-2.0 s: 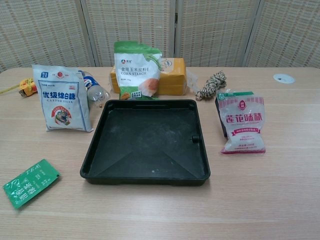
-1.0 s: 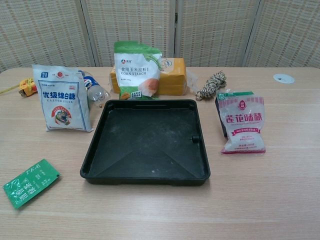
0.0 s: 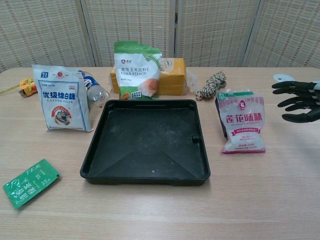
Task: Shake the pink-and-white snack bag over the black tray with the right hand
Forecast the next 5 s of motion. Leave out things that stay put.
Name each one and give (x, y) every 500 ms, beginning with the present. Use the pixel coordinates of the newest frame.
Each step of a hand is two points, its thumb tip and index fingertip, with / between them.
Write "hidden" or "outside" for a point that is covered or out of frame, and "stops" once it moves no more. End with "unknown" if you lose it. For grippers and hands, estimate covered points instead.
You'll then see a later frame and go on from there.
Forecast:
pink-and-white snack bag: (242, 122) (242, 122) (241, 123) (231, 121) (224, 123) (219, 127) (216, 130) (214, 132) stops
five-fingered robot hand: (282, 116)/(273, 92) (252, 112)/(247, 93) (237, 103)/(241, 90) (232, 91)/(236, 86) (217, 90)/(219, 87) (215, 97)/(205, 98) (223, 110)/(209, 102) (222, 115)/(207, 104) (246, 118)/(231, 102) (251, 144)/(236, 116) (258, 154)/(242, 126)

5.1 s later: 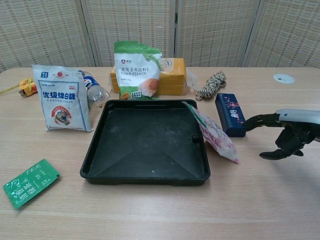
pink-and-white snack bag: (214, 133) (214, 133) (214, 133) (214, 133) (213, 133) (211, 130) (212, 119) (210, 97) (189, 81) (183, 89) (185, 93)
dark blue box: (230, 115) (227, 112) (227, 108) stops
five-fingered robot hand: (259, 155)/(243, 128) (245, 151)/(234, 129) (241, 148)/(228, 121) (241, 153)/(223, 121) (229, 155)/(213, 123) (222, 152)/(212, 121) (218, 139)/(215, 109) (217, 119)/(213, 86) (206, 98)/(191, 64) (204, 99)/(184, 69) (207, 99)/(184, 72)

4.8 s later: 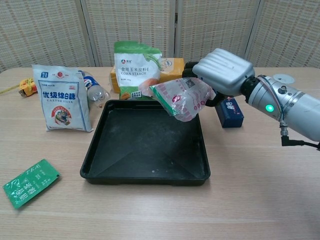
pink-and-white snack bag: (184, 97) (187, 88) (188, 94) (190, 92) (189, 87) (188, 90) (190, 99) (192, 102) stops
five-fingered robot hand: (206, 103)/(183, 76) (209, 92)/(186, 67) (212, 94)/(187, 73) (213, 92)/(190, 72) (212, 88)/(189, 68) (211, 89)/(188, 70) (213, 96)/(189, 79) (214, 99)/(190, 82) stops

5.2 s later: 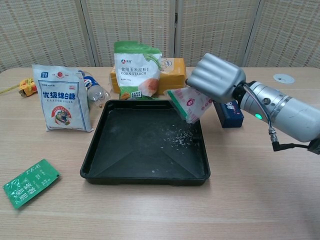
pink-and-white snack bag: (191, 102) (200, 98) (211, 100) (220, 93) (228, 99) (224, 116) (218, 119) (217, 119) (216, 125) (217, 128) (217, 128)
five-fingered robot hand: (212, 101)/(187, 84) (210, 113)/(198, 83) (210, 115)/(217, 86) (214, 107)/(228, 84) (221, 112)/(235, 91) (219, 130)/(230, 105) (216, 132)/(223, 108) (223, 127)/(219, 105) (230, 129)/(219, 101) (256, 125)/(242, 86) (286, 116)/(269, 74)

